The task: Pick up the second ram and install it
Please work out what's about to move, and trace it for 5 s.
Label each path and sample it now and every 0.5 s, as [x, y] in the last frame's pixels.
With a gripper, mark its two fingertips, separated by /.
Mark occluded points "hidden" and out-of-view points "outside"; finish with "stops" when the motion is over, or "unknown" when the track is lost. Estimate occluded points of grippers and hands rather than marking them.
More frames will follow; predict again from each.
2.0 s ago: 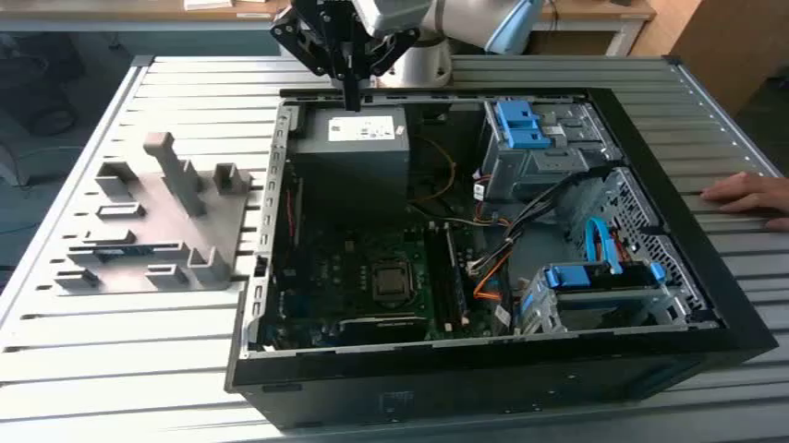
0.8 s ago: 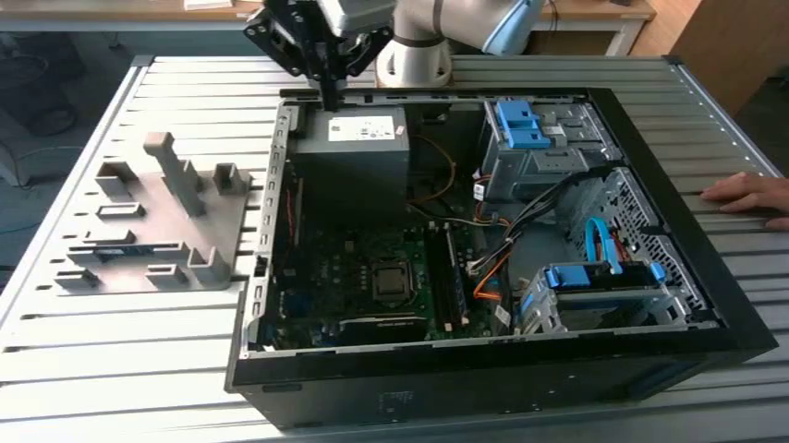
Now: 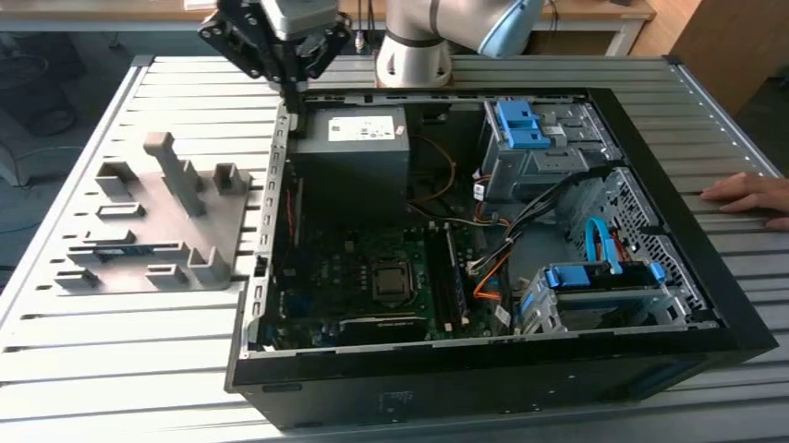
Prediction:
gripper: [300, 108]/[300, 108] [278, 109]/[277, 109] [255, 110]/[255, 110] [232, 111]/[232, 111] [209, 112]/[209, 112] [188, 116]/[188, 116] [169, 124]/[169, 124] [159, 134]/[158, 134] [148, 143]/[148, 143] [142, 152]/[142, 152] [136, 161]/[136, 161]

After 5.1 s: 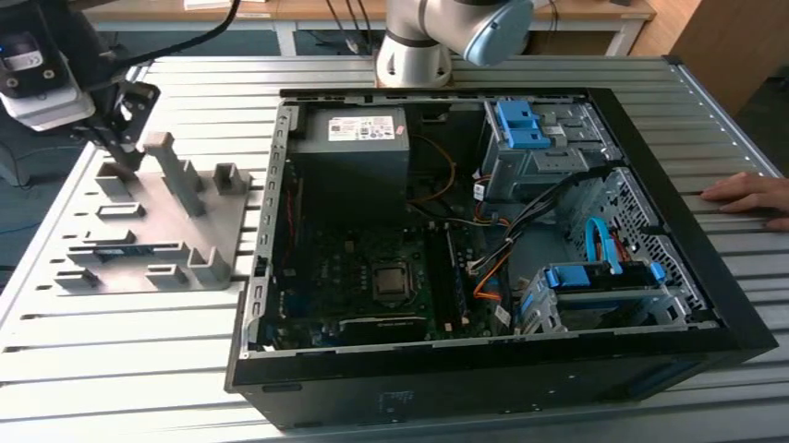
gripper: [135, 162]/[135, 162] [133, 170]/[133, 170] [130, 179]/[130, 179] [122, 184]/[122, 184] [111, 187]/[111, 187] [112, 195]/[112, 195] [113, 201]/[113, 201] [116, 207]/[115, 207] [117, 211]/[116, 211] [117, 216]/[117, 216] [112, 220]/[112, 220]

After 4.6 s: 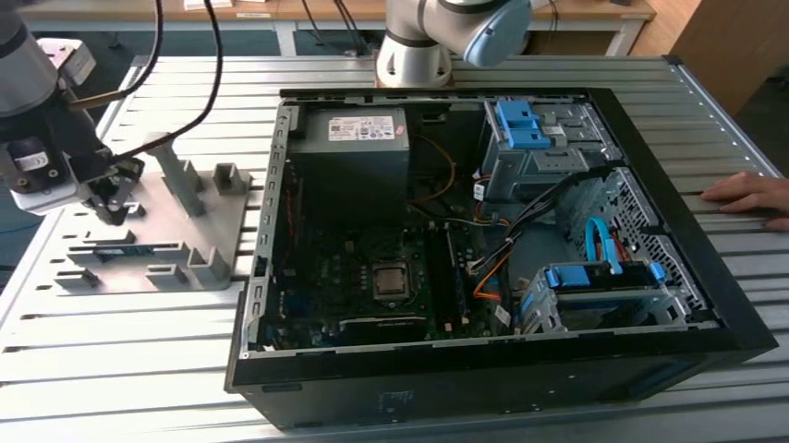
gripper: [118, 217]/[117, 217] [110, 221]/[110, 221] [113, 226]/[113, 226] [120, 230]/[120, 230] stops

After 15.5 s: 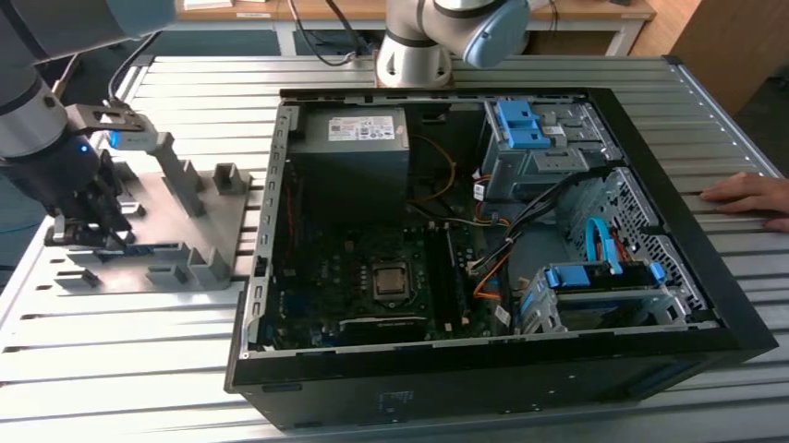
gripper: [121, 229]/[116, 246] [122, 233]/[118, 250] [126, 237]/[121, 254] [129, 241]/[125, 258] [131, 243]/[127, 259] [130, 245]/[127, 257] [129, 250]/[128, 252] [129, 250]/[128, 252] [129, 250]/[128, 252] [129, 250]/[128, 252] [126, 244]/[125, 247]

